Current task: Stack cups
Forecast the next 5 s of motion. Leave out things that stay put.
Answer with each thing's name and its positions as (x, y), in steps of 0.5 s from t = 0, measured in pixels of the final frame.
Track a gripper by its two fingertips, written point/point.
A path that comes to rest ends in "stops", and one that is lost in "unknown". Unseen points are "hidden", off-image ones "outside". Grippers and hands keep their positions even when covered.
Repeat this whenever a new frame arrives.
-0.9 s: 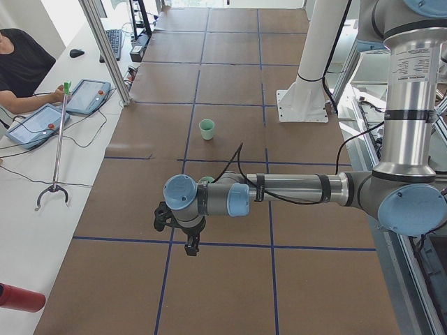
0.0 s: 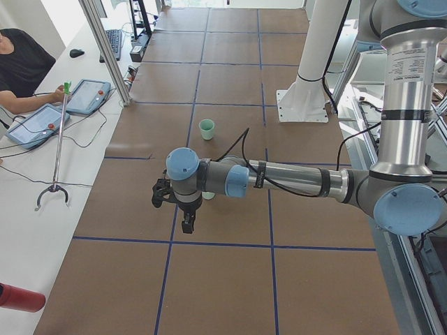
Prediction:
light green cup: (207, 188) (207, 188) (207, 188) (207, 188) (207, 188) (204, 174) (201, 158) (203, 131) (205, 110) (205, 114) (205, 118)
robot gripper: (187, 232)/(189, 225) (194, 219)/(195, 211) (201, 207)/(202, 198) (205, 203)/(205, 195) (208, 202)/(208, 193) (204, 183)/(204, 175) (200, 163)/(201, 156) (205, 137)/(204, 131) (209, 116)/(207, 110) (208, 119)/(207, 113) (207, 122)/(206, 116)

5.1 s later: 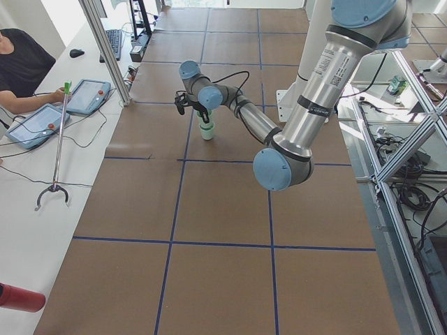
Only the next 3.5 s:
robot gripper: (207, 123)/(206, 117) (208, 126)/(207, 119) (194, 151)/(194, 143) (179, 177)/(181, 169) (172, 213)/(175, 205) (174, 258)/(176, 250) (179, 261)/(181, 253) (185, 257)/(187, 249)

